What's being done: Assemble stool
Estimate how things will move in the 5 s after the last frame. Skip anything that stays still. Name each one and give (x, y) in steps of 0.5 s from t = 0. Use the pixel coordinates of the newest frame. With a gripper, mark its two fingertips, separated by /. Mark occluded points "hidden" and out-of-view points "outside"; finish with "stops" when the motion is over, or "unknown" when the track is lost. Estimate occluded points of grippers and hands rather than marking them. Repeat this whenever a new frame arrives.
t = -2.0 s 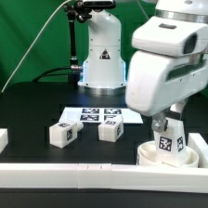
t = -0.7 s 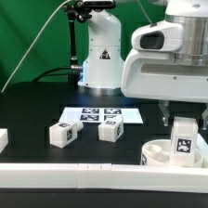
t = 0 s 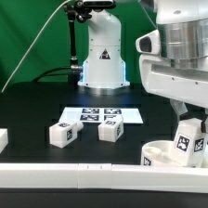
gripper: (189, 125)/(206, 131) (188, 122)/outside (189, 117)/outside (184, 121)/outside (184, 124)/outside (194, 128)/(206, 113) (196, 130)/(194, 115) (204, 136)/(184, 122) (197, 138)/(179, 127) (192, 136)/(181, 129) (182, 136)/(178, 128)

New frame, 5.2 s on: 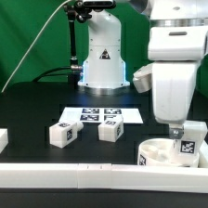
white stool leg with tags: (188, 145) (187, 145) (185, 145) (178, 145) (166, 145) (160, 144) (155, 143) stops
gripper: (178, 136)/(180, 128) (174, 135)/(185, 129) (170, 133)/(188, 128) (165, 131)/(187, 129) (160, 130)/(182, 131) (156, 128)/(171, 131) (147, 116)/(177, 119) (122, 105)/(159, 104) (111, 109)/(149, 108) (72, 120)/(108, 119) (72, 122)/(107, 121)

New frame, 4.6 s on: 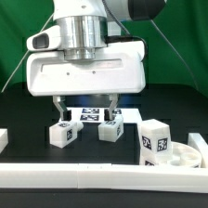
white stool leg with tags: (111, 129) (111, 129) (111, 129) (111, 129) (111, 129) (111, 129) (112, 129) (115, 119) (122, 106) (131, 105) (141, 105)
gripper: (69, 121)/(105, 120) (75, 123)/(109, 123) (89, 122)/(120, 123) (92, 124)/(122, 125) (92, 125)/(122, 127) (94, 129)/(123, 132) (98, 130)/(120, 132) (102, 129)/(117, 131) (115, 99)/(132, 98) (127, 98)/(145, 97) (136, 92)/(155, 90)

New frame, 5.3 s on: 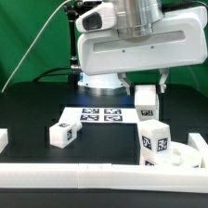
white stool leg with tags: (155, 143) (154, 143) (152, 144) (152, 144) (152, 144) (151, 144) (148, 144) stops
round white stool seat: (170, 159) (168, 159) (165, 159) (165, 159) (165, 159) (164, 159) (161, 158) stops
white stool leg with tags: (147, 105) (165, 108) (178, 110) (191, 113) (192, 119) (192, 125) (186, 130) (186, 131) (186, 131) (185, 133) (185, 134)
gripper: (137, 94)/(156, 92) (157, 91)/(180, 89) (174, 92)/(196, 90) (180, 94)/(203, 91) (184, 101)/(205, 100) (185, 106)/(206, 104) (176, 112)/(197, 111) (176, 113)/(197, 112) (174, 114)/(196, 113) (165, 108)/(204, 106) (163, 98)/(205, 94)

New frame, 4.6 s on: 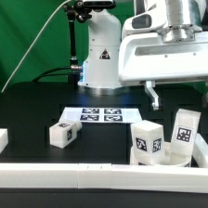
gripper: (164, 106)/(205, 103) (163, 98)/(205, 94) (162, 103)/(204, 98) (160, 102)/(201, 98) (157, 107)/(198, 103) (159, 100)/(200, 102) (163, 103)/(204, 107) (165, 114)/outside (167, 120)/outside (177, 121)/(199, 122) (177, 120)/(198, 122)

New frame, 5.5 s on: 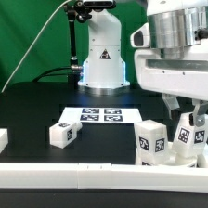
white stool leg with tags: (151, 143) (158, 143) (158, 143) (160, 143) stops
round white stool seat: (166, 159) (172, 159) stops
white stool leg with tags: (190, 136) (197, 137) stops
gripper: (181, 120)/(195, 124) (191, 119)/(199, 124) (194, 120)/(193, 125) (202, 120)/(193, 124) outside/(198, 116) (206, 102)/outside (194, 104)/outside (189, 106)/outside (188, 111)/outside (184, 114)/outside (187, 118)/outside

